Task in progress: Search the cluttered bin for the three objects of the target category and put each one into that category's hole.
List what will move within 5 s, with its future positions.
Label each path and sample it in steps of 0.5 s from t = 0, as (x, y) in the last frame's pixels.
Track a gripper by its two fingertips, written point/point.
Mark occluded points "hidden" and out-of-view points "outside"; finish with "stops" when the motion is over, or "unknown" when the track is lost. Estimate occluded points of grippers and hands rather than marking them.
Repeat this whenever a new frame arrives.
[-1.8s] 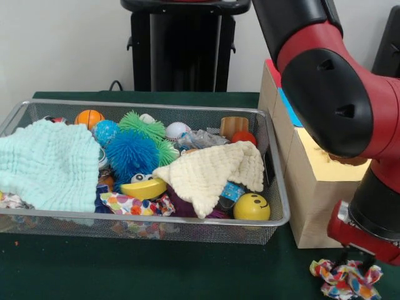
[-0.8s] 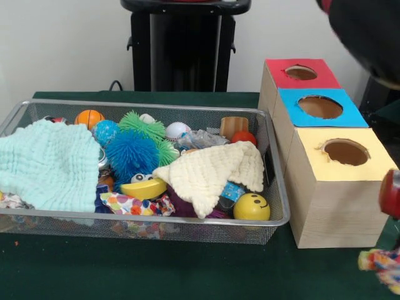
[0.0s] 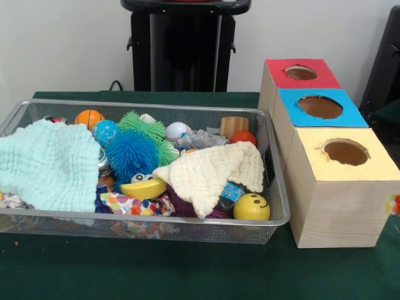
crumpled polka-dot paper: (396, 206) (394, 154) (392, 118) (390, 115) (382, 121) (360, 127) (341, 138) (335, 148) (350, 149) (378, 147) (379, 148)
gripper: outside outside outside outside (386, 114)/(386, 114) (352, 122)/(352, 122) (332, 134)/(332, 134) (325, 148)/(325, 148) (338, 147)/(338, 147) (380, 147)/(380, 147) (378, 148)/(378, 148)

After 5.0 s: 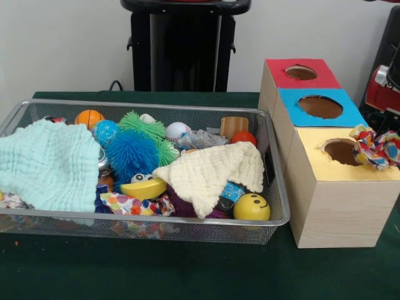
crumpled polka-dot paper: (379, 148) (379, 148) (366, 145) (347, 146) (346, 156) hidden hidden hidden (350, 161) stops
gripper: (378, 148)/(378, 148) (377, 148)/(377, 148) (361, 143)/(361, 143) (340, 142)/(340, 142) (336, 165)/(336, 165) (346, 174)/(346, 174) (341, 181)/(341, 181) (336, 183)/(336, 183) (344, 170)/(344, 170) (344, 167)/(344, 167) (344, 166)/(344, 166)

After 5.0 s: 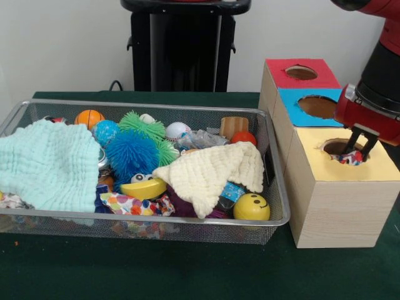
gripper: (344, 165)/(344, 165) (351, 157)/(339, 152) (364, 148)/(337, 137) (376, 137)/(347, 125) (379, 127)/(349, 115) (326, 115)/(297, 99) (255, 131)/(223, 112) (169, 167)/(136, 149) (156, 199)/(127, 184) (207, 226)/(177, 214) (207, 223)/(177, 211)

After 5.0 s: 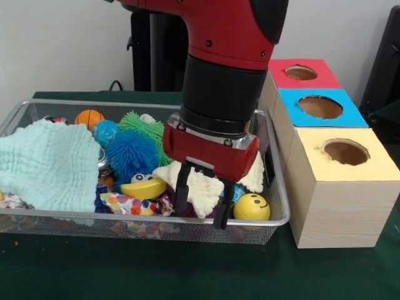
crumpled polka-dot paper: (139, 213) (139, 213) (139, 213) (139, 213) (139, 213) (139, 213) (141, 215) (146, 219) (146, 215) (153, 200) (174, 183)
yellow toy banana: (144, 189) (144, 189) (144, 189) (144, 189) (144, 189) (144, 189) (142, 192) (139, 197) (140, 196) (139, 204) (138, 204)
gripper: (209, 224)/(179, 213) (192, 211)/(163, 199) (179, 204)/(152, 193) (174, 202)/(148, 192) (156, 207)/(132, 198) (153, 214)/(129, 205) (151, 219)/(128, 211) (145, 224)/(145, 224) (146, 222)/(146, 222) (156, 206)/(156, 206) (166, 187)/(166, 187)

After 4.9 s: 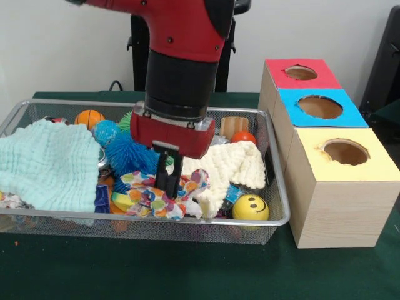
crumpled polka-dot paper: (164, 196) (199, 153) (249, 114) (315, 94) (361, 95) (360, 109) (337, 125) (328, 137) (333, 143) (338, 145) (344, 149)
gripper: (161, 196)/(161, 196) (185, 164)/(185, 164) (228, 116)/(228, 116) (311, 90)/(311, 90) (370, 87)/(370, 87) (371, 104)/(371, 104) (335, 126)/(335, 126) (325, 137)/(325, 137) (332, 146)/(332, 146) (334, 147)/(334, 147) (340, 158)/(340, 158)

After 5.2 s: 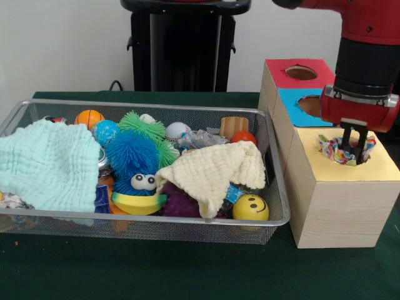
gripper: (345, 166)/(345, 166) (345, 183)/(345, 183) (345, 182)/(345, 182) (341, 178)/(341, 178) (337, 152)/(337, 152) (336, 145)/(336, 145) (353, 156)/(333, 148) (349, 135)/(326, 125) (351, 81)/(326, 69) (303, 54)/(276, 41) (203, 42)/(177, 26)

